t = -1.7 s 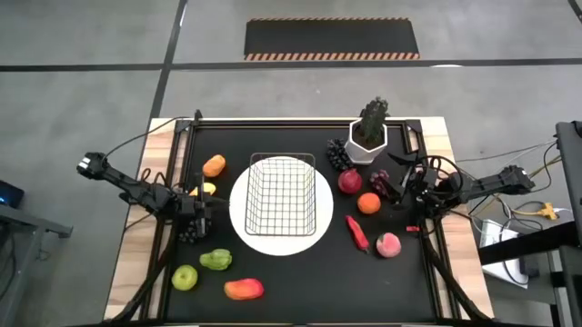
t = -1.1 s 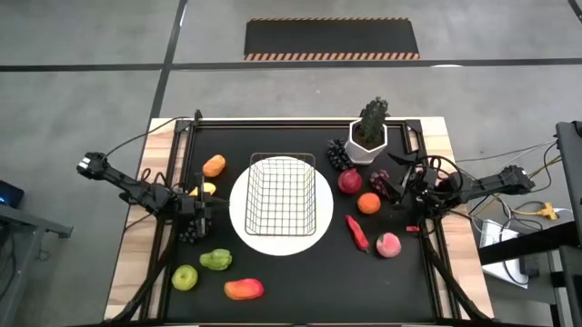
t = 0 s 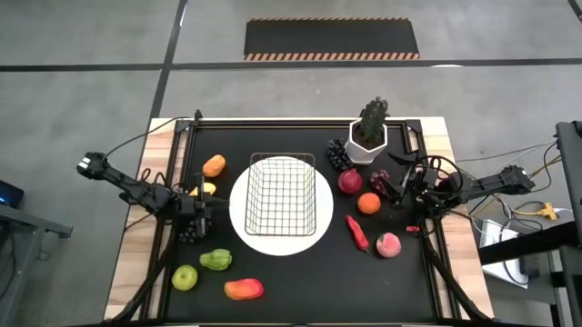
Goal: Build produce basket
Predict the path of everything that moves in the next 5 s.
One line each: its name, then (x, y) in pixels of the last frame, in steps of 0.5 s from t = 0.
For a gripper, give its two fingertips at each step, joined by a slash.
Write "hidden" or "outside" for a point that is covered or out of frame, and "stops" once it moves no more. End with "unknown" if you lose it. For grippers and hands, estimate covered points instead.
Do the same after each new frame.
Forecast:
left gripper: (228, 201)/(228, 203) (228, 201)/(228, 203) (228, 201)/(228, 203) (216, 192)/(216, 195) (206, 184)/(206, 187) (203, 181)/(203, 183) stops
right gripper: (387, 153)/(381, 179) (387, 153)/(381, 179) (387, 153)/(381, 179) (385, 152)/(382, 175) (385, 151)/(382, 170) (385, 149)/(380, 165) (369, 156)/(363, 175) (357, 165)/(353, 187) (347, 172)/(346, 196) stops

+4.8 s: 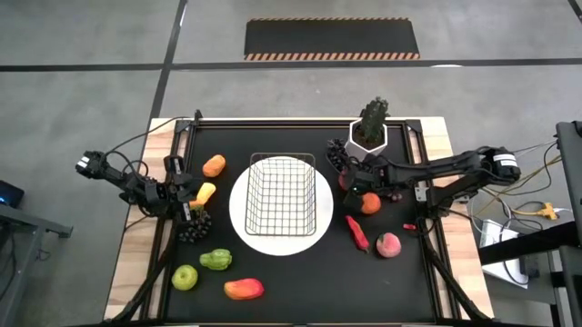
dark red pomegranate: (350, 181) (348, 180) (340, 185) (336, 195) (338, 207) (341, 218) (343, 223) (346, 225) (346, 223) (345, 220) (344, 217)
right gripper: (343, 171)/(345, 193) (343, 172)/(345, 192) (338, 176)/(340, 197) (335, 185)/(339, 207) (336, 197)/(342, 218) (336, 208)/(346, 229) (337, 215)/(348, 232) (337, 221)/(350, 233) (337, 219)/(350, 231) (336, 216)/(350, 228) (336, 213)/(350, 224)

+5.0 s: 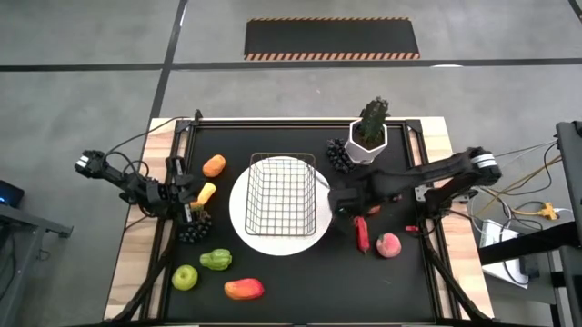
dark red pomegranate: (344, 217) (326, 190) (307, 190) (309, 191) (308, 190) (308, 192) (308, 192) (307, 192) (307, 191) (306, 189) (305, 187)
left gripper: (206, 180)/(206, 183) (210, 189)/(210, 192) (250, 202)/(249, 205) (283, 197)/(287, 206) (299, 194)/(301, 198) (299, 193)/(301, 196) (300, 194)/(302, 197) (301, 195)/(303, 198) (300, 194)/(302, 197) (299, 191)/(302, 195) (297, 187)/(300, 193)
right gripper: (336, 213)/(350, 224) (327, 179)/(331, 202) (314, 180)/(314, 200) (316, 183)/(317, 199) (316, 187)/(314, 193) stops

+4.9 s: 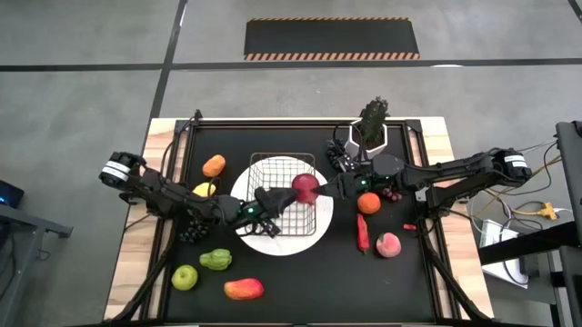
dark red pomegranate: (306, 188) (299, 181) (291, 174) (277, 185) (269, 219) stops
left gripper: (298, 189)/(301, 193) (290, 179)/(296, 192) (280, 172)/(292, 189) (277, 169)/(290, 188) (277, 174)/(290, 191) (277, 179)/(286, 199) (277, 184)/(282, 207) (276, 189)/(278, 214) stops
right gripper: (312, 188)/(310, 191) (312, 189)/(311, 191) (312, 190)/(311, 193) (318, 186)/(318, 188) (320, 165)/(312, 186) (329, 172)/(322, 195) (337, 179)/(331, 204) (346, 186)/(341, 213) (353, 189)/(351, 214) (361, 191)/(360, 214) (363, 193)/(365, 215)

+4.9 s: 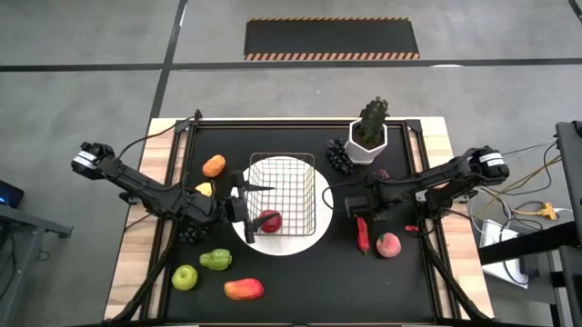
round orange: hidden hidden (332, 205) (319, 205) (313, 203) (311, 201) (303, 192) (295, 183) (290, 177) stops
left gripper: (276, 188)/(279, 213) (279, 188)/(283, 214) (282, 189)/(287, 215) (301, 191)/(304, 217) (312, 193)/(315, 218) (312, 188)/(314, 212) (303, 181)/(308, 200) (294, 174)/(301, 189) (288, 169)/(297, 181) stops
right gripper: (366, 193)/(368, 215) (351, 193)/(351, 216) (335, 193)/(335, 217) (321, 194)/(321, 218) (316, 191)/(316, 215) (316, 190)/(316, 214) (321, 187)/(320, 212) (325, 184)/(324, 209) stops

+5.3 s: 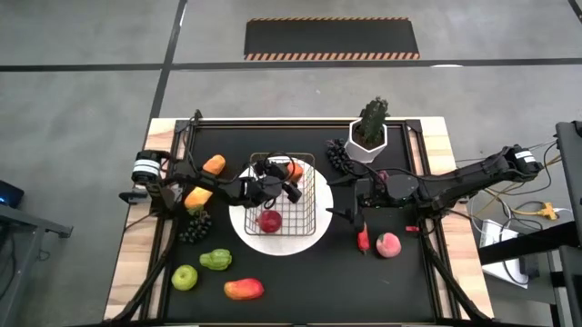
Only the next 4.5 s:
round orange: (292, 172) (285, 186) (276, 196) (271, 196) stops
left gripper: (287, 165)/(298, 177) (288, 162)/(301, 174) (290, 165)/(302, 180) (283, 176)/(292, 195) (274, 178)/(282, 197) (263, 170)/(270, 191) (226, 153)/(231, 177) (218, 160)/(228, 181) (211, 162)/(226, 182) (209, 163)/(223, 177)

